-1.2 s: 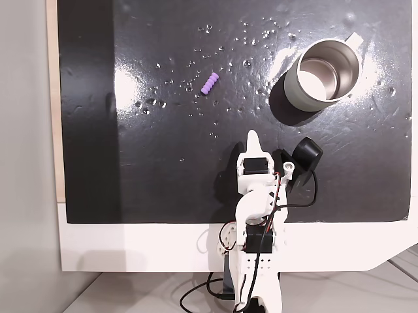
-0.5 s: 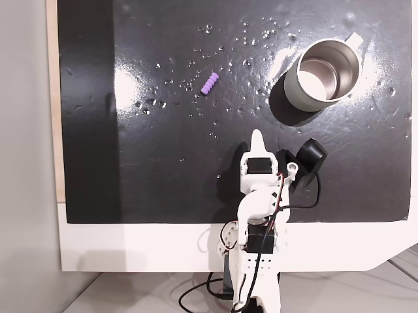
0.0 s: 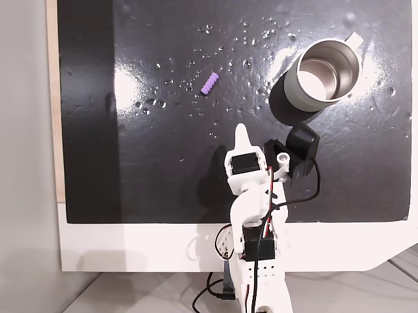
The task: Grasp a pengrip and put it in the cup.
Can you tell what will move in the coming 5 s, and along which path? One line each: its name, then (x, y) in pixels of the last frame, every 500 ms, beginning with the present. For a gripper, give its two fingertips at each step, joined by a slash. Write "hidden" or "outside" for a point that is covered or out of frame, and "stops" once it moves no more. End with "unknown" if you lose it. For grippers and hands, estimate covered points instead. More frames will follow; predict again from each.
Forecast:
gripper: (243, 125)/(243, 125) (231, 105)/(230, 104) (207, 97)/(206, 94) (205, 108)/(200, 102) (235, 92)/(222, 78) (223, 81)/(207, 66) (217, 85)/(201, 72) (217, 92)/(202, 81) (212, 89)/(209, 87) (211, 84)/(211, 83) (230, 82)/(230, 82)

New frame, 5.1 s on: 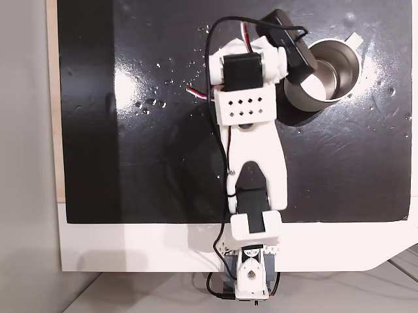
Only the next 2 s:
gripper: (238, 85)/(238, 85) (307, 101)/(307, 101) (352, 89)/(352, 89) (349, 72)/(349, 72) (342, 68)/(343, 41)

